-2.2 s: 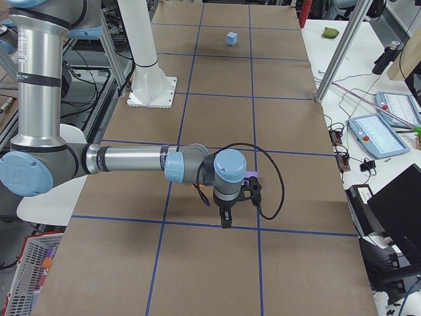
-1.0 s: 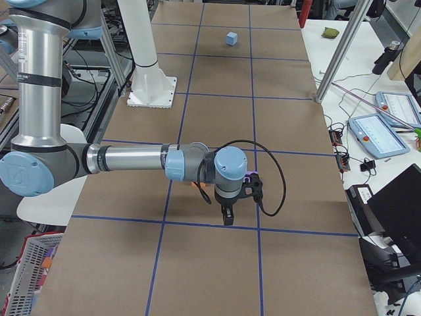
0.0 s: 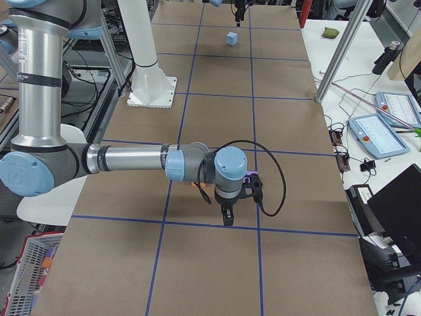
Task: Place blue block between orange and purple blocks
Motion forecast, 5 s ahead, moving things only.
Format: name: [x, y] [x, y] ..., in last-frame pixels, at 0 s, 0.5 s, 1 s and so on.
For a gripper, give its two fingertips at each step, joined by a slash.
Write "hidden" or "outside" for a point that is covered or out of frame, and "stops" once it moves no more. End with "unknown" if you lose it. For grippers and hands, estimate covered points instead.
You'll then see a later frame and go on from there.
light blue block: [232, 39] [232, 39] [232, 39] [231, 39] [231, 39] [234, 33] [234, 34] [230, 58] [231, 74] [232, 90] [232, 93]
robot's left gripper: [242, 21]/[238, 27] [239, 26]/[235, 32] [236, 31]/[232, 36] [234, 33]/[230, 39] [231, 38]/[228, 42] [232, 32]/[230, 36] [233, 32]/[232, 37] [226, 65]/[227, 71] [232, 87]/[232, 93] [232, 90]/[231, 97] [236, 83]/[235, 91]
robot's right gripper: [223, 197]/[226, 221] [222, 197]/[225, 221] [222, 197]/[225, 221] [221, 198]/[224, 221] [221, 198]/[224, 221] [222, 196]/[225, 220] [224, 192]/[229, 215] [225, 189]/[230, 213] [227, 185]/[231, 208] [230, 177]/[233, 200] [237, 155]/[239, 177]

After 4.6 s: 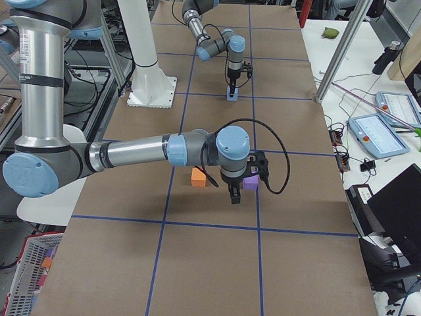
robot's left gripper: [232, 89]/[231, 97] [238, 78]/[238, 86] [241, 54]/[241, 60] [239, 30]/[238, 36] [241, 15]/[237, 22] stops
robot's right gripper: [231, 175]/[235, 198] [238, 146]/[240, 168] [243, 97]/[244, 114] [237, 70]/[237, 82] [235, 75]/[236, 86] [234, 78]/[235, 88] [234, 82]/[235, 92] [233, 85]/[234, 94] [233, 88]/[233, 97] stops

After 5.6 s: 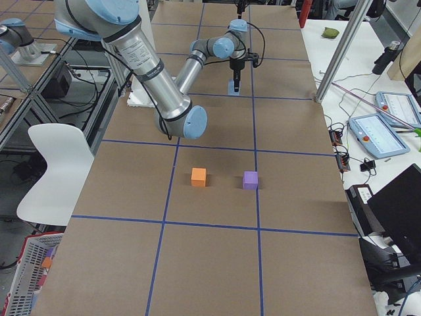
light blue block: [234, 88] [235, 119] [237, 151] [234, 164] [229, 170] [223, 175] [222, 176] [222, 176] [222, 176] hidden hidden
robot's left gripper: [243, 12]/[239, 19] [246, 1]/[242, 8] outside/[246, 1] outside/[245, 3] outside/[245, 3] outside/[245, 3] outside/[245, 3] outside/[245, 3] outside/[244, 3] outside/[243, 4] outside/[241, 5]
robot's right gripper: [237, 86]/[236, 92] [244, 108]/[246, 116] [243, 145]/[246, 156] [235, 165]/[237, 176] [228, 167]/[228, 178] [225, 172]/[226, 182] [225, 173]/[226, 183] [226, 170]/[227, 183] [229, 161]/[230, 177] [229, 175]/[233, 196] [218, 205]/[222, 230]

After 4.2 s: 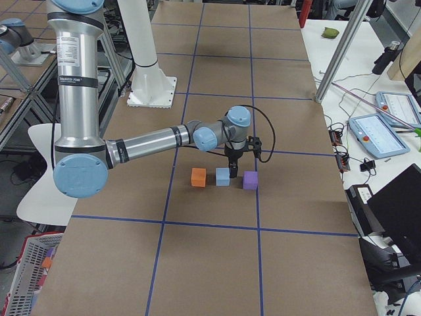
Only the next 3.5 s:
robot's left gripper: outside/[244, 3] outside/[243, 5] outside/[240, 4] outside stops
robot's right gripper: [231, 161]/[232, 178] [226, 189]/[231, 211] [216, 207]/[220, 231] [220, 204]/[221, 229] [218, 207]/[218, 232] stops

